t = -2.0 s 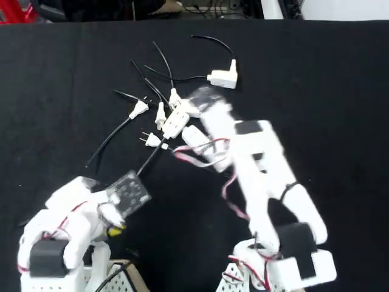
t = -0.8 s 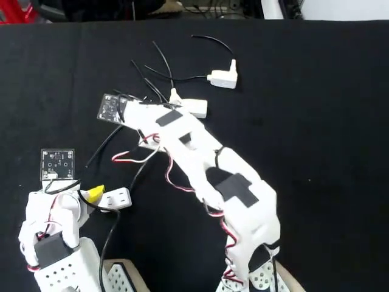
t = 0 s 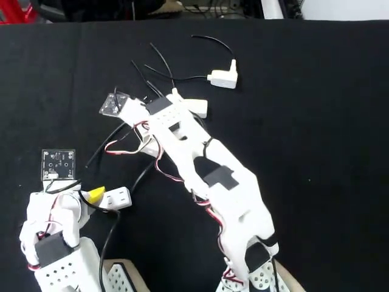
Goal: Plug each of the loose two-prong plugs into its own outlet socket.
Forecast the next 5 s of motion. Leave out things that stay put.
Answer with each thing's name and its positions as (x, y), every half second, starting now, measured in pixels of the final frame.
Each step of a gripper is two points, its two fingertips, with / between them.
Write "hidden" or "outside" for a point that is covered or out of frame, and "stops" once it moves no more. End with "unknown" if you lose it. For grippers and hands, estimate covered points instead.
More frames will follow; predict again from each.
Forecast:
white two-prong plug with black cord: hidden hidden hidden (163, 187) (158, 203) (158, 215) (160, 215) (160, 215) (169, 213) (184, 211) (171, 182)
right gripper: (155, 147)/(163, 135) (156, 145)/(162, 137) (153, 145)/(159, 137) (160, 174)/(163, 165) (161, 203)/(160, 194) (164, 214)/(160, 206) (166, 214)/(162, 206) (164, 214)/(165, 205) (169, 208)/(174, 201) (178, 198)/(185, 194) (163, 176)/(171, 171)

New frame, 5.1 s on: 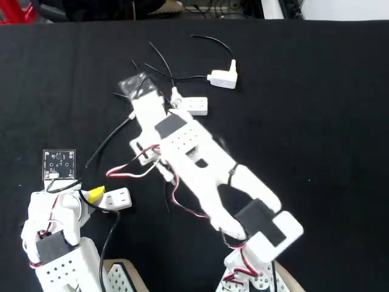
white two-prong plug with black cord: (167, 175) (168, 189) (174, 192) (177, 196) (182, 203) (170, 199) (147, 188) (136, 182) (135, 184) hidden hidden
white outlet socket with black cord: (176, 123) (176, 129) stops
left gripper: (105, 187)/(69, 176) (105, 187)/(69, 176) (105, 187)/(69, 176) (105, 187)/(69, 176) (105, 187)/(69, 176) (109, 179)/(68, 171) (116, 166)/(66, 162) (133, 154)/(79, 156) (124, 152)/(68, 155) (105, 169)/(64, 165) (109, 205)/(98, 185)
right gripper: (159, 172)/(167, 166) (161, 186)/(169, 180) (167, 192)/(174, 185) (169, 196)/(176, 189) (172, 201)/(179, 194) (161, 199)/(169, 192) (141, 191)/(149, 183) (129, 187)/(139, 179) (130, 188)/(139, 179) (170, 149)/(179, 143) (205, 127)/(214, 123)

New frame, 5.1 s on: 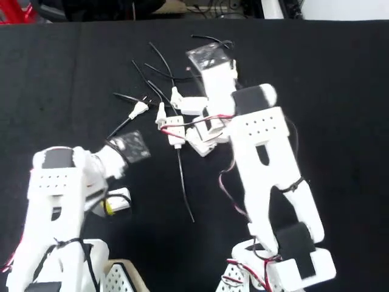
white outlet socket with black cord: (114, 200) (113, 201) (113, 201) (119, 196) (125, 188) (132, 181) (134, 179) (134, 179) (134, 179) (135, 179) (136, 189)
left gripper: (111, 214)/(106, 190) (114, 215)/(108, 192) (117, 216)/(110, 194) (125, 209)/(116, 188) (134, 201)/(123, 180) (143, 193)/(130, 172) (108, 175)/(85, 167) (94, 185)/(68, 178) (94, 186)/(69, 177) (95, 181)/(70, 174) (95, 180)/(70, 173)
right gripper: (211, 124)/(220, 120) (211, 124)/(221, 120) (212, 124)/(221, 120) (212, 124)/(221, 120) (212, 124)/(221, 120) (212, 124)/(221, 120) (188, 138)/(197, 134) (152, 163)/(160, 156) (147, 165)/(155, 158) (145, 167)/(152, 160) (143, 174)/(150, 166)

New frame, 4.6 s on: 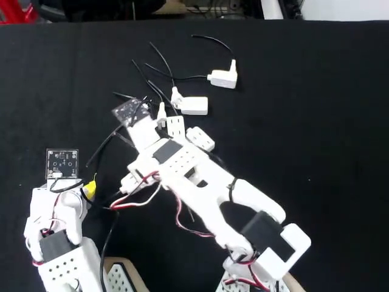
white outlet socket with black cord: (136, 179) (140, 185) (159, 161) (184, 124) (221, 103) (244, 90) (245, 89) stops
left gripper: (95, 180)/(70, 173) (96, 180)/(71, 173) (96, 182)/(71, 173) (96, 182)/(71, 173) (96, 182)/(71, 173) (100, 182)/(74, 173) (109, 184)/(80, 174) (118, 185)/(87, 174) (163, 158)/(124, 147) (189, 131)/(154, 125) (190, 122)/(164, 122)
right gripper: (145, 167)/(152, 161) (147, 170)/(153, 162) (169, 147)/(176, 140) (198, 116)/(207, 110) (232, 95)/(241, 91) (254, 80)/(265, 78) (256, 75)/(272, 73) (258, 69)/(279, 69) (277, 124)/(298, 125) (265, 169)/(288, 168) (256, 179)/(279, 177)

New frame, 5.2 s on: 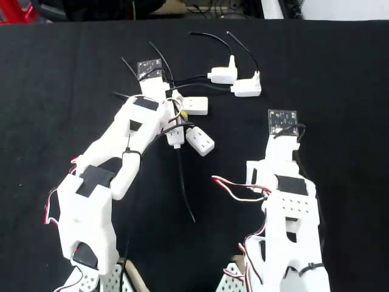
white outlet socket with black cord: (174, 132) (169, 136) (161, 143) (143, 155) (115, 170) (118, 200) stops
white outlet socket with black cord: (200, 141) (193, 148) (188, 156) (185, 162) (185, 162) (185, 162) (185, 162) (185, 162) (185, 162) (185, 162) hidden
left gripper: (187, 121)/(164, 122) (182, 129)/(160, 129) (176, 139)/(154, 135) (159, 155)/(138, 146) (129, 173)/(111, 161) (131, 204)/(117, 190) (137, 191)/(109, 184) (108, 188)/(88, 183) (97, 195)/(83, 190) (98, 203)/(88, 198) (99, 204)/(89, 199)
right gripper: (256, 179)/(279, 177) (256, 179)/(279, 177) (256, 179)/(279, 177) (256, 179)/(279, 177) (256, 179)/(279, 177) (243, 182)/(266, 179) (218, 159)/(243, 153) (171, 137)/(194, 130) (147, 123)/(169, 117) (144, 119)/(161, 114) (145, 117)/(157, 113)

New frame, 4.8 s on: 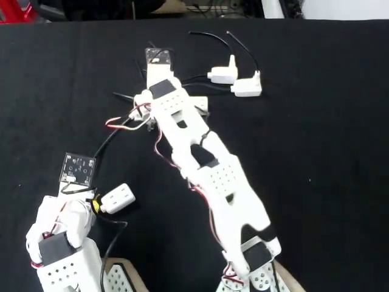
white two-prong plug with black cord: (151, 117) hidden hidden hidden (183, 210) (183, 210) (183, 207) (181, 203) (178, 206) hidden hidden
left gripper: (98, 203)/(88, 198) (101, 205)/(91, 200) (102, 207)/(92, 201) (102, 207)/(92, 201) (102, 207)/(92, 201) (102, 207)/(92, 201) (102, 207)/(92, 201) (102, 207)/(92, 201) (96, 187)/(79, 185) (102, 160)/(70, 163) (135, 166)/(95, 168)
right gripper: (146, 119)/(159, 114) (143, 115)/(154, 110) (147, 127)/(156, 122) (159, 163)/(167, 157) (171, 200)/(179, 193) (175, 206)/(182, 200) (176, 203)/(183, 196) (173, 200)/(180, 193) (152, 202)/(160, 194) (125, 200)/(134, 191) (123, 199)/(131, 190)

